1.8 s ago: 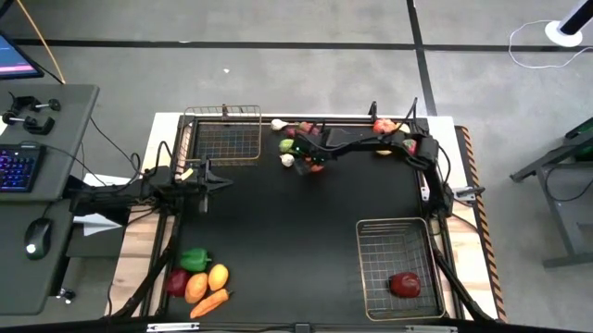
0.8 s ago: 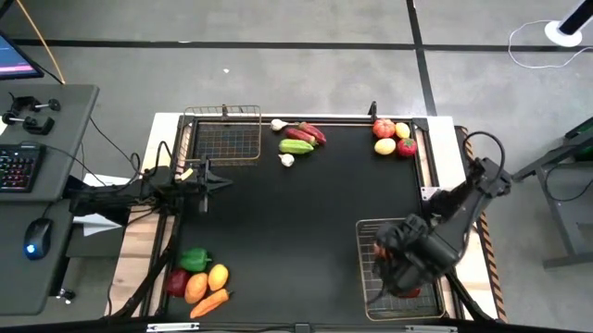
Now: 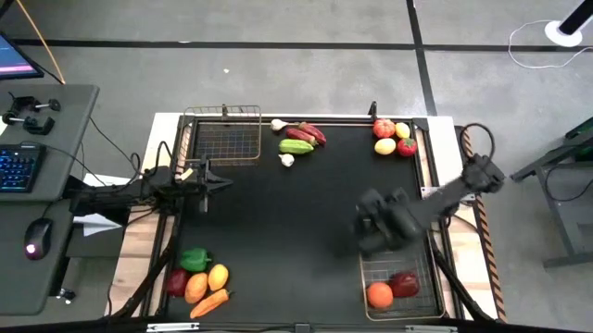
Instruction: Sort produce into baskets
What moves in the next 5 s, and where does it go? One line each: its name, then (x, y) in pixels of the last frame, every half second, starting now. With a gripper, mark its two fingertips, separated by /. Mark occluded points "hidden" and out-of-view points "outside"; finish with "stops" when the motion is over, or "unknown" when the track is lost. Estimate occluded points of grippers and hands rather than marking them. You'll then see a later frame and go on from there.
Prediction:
pale yellow oval fruit: (385, 146) hidden hidden hidden hidden hidden hidden hidden hidden hidden (359, 219)
right gripper: (362, 227)/(374, 251) (373, 185)/(378, 211) (383, 143)/(382, 171) (387, 136)/(383, 165) (388, 137)/(391, 166) (387, 138)/(393, 164) (386, 138)/(391, 161) (377, 144)/(380, 165) (365, 151)/(367, 170) (354, 158)/(355, 176) (354, 201)/(359, 218)

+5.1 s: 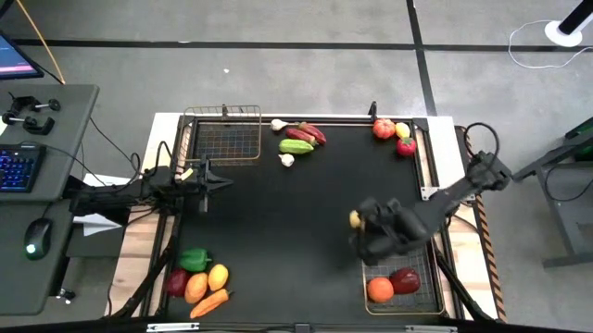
pale yellow oval fruit: (359, 219) (386, 247) (385, 245) (378, 251) hidden (397, 236) stops
left gripper: (233, 182)/(233, 181) (233, 182)/(233, 181) (233, 182)/(233, 181) (233, 182)/(233, 181) (233, 182)/(233, 181) (233, 182)/(233, 181) (235, 181)/(235, 180) (242, 175)/(242, 174) (249, 169)/(249, 167) (260, 235)/(261, 233) (259, 256)/(262, 251)
right gripper: (355, 211)/(360, 228) (389, 238)/(385, 257) (387, 236)/(384, 255) (383, 238)/(376, 260) (370, 228)/(363, 257) (315, 228)/(322, 252) (294, 231)/(302, 257) (308, 224)/(315, 248) (322, 216)/(329, 239) (354, 199)/(357, 217) (337, 208)/(345, 225)

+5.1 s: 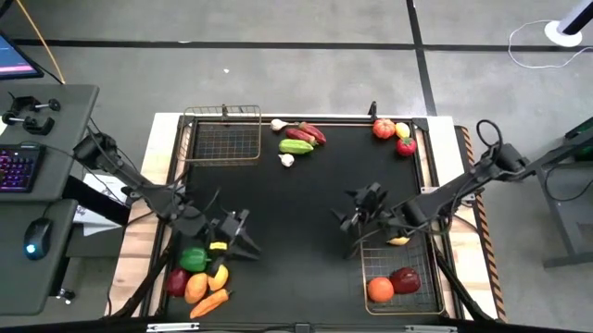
left gripper: (258, 258)/(262, 252) (254, 256)/(266, 234) (207, 268)/(234, 254) (183, 269)/(214, 263) (181, 269)/(212, 270) (180, 265)/(209, 269) (181, 263)/(209, 265) (183, 264)/(210, 260) (187, 271)/(210, 255) stops

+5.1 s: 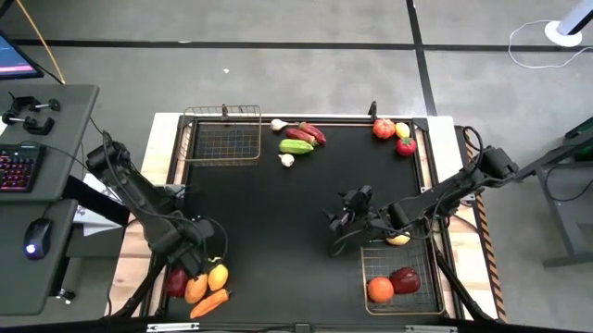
green bell pepper: hidden hidden hidden (188, 238) (190, 238) (189, 240) (189, 241) (190, 242) (198, 229) (209, 212) (220, 195)
left gripper: (186, 270)/(208, 253) (189, 268)/(206, 251) (188, 263)/(203, 244) (183, 252)/(195, 230) (184, 250)/(195, 227) (184, 252)/(196, 230) (183, 253)/(196, 231) (184, 254)/(196, 232) (195, 241)/(203, 218) (208, 225)/(210, 200) (221, 208)/(218, 182)

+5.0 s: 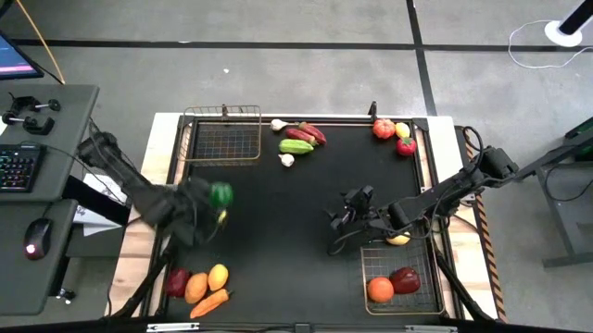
green bell pepper: (220, 195) (210, 134) (227, 121) (233, 130) (232, 128) hidden (242, 134) stops
left gripper: (221, 208)/(218, 182) (218, 146)/(206, 123) (233, 132)/(222, 111) (238, 141)/(227, 119) (237, 139)/(226, 117) (244, 143)/(227, 110) (243, 143)/(227, 112) (236, 176)/(229, 147) (222, 226)/(230, 202) (208, 277)/(231, 256) (205, 287)/(229, 269)
right gripper: (325, 211)/(332, 226) (326, 211)/(332, 226) (326, 211)/(332, 226) (332, 224)/(337, 238) (330, 224)/(337, 238) stops

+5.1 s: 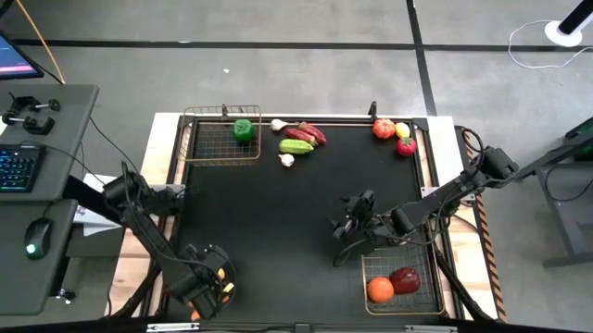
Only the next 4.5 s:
yellow lemon: (218, 277) (218, 277) (219, 275) (225, 270) (269, 266) (312, 264) (346, 245) (367, 233) (376, 235) (387, 252)
left gripper: (205, 288)/(229, 269) (208, 286)/(227, 270) (210, 283)/(226, 269) (218, 278)/(232, 263) (265, 275)/(274, 257) (310, 274)/(314, 254) (346, 256)/(344, 235) (367, 244)/(362, 223) (374, 245)/(368, 221) (370, 253)/(367, 215)
right gripper: (329, 219)/(335, 235) (329, 219)/(335, 235) (329, 219)/(335, 235) (329, 218)/(337, 235) (338, 209)/(346, 236) (341, 176)/(340, 207) (341, 154)/(344, 182) (342, 154)/(354, 182) (342, 159)/(355, 188) (342, 159)/(355, 189)

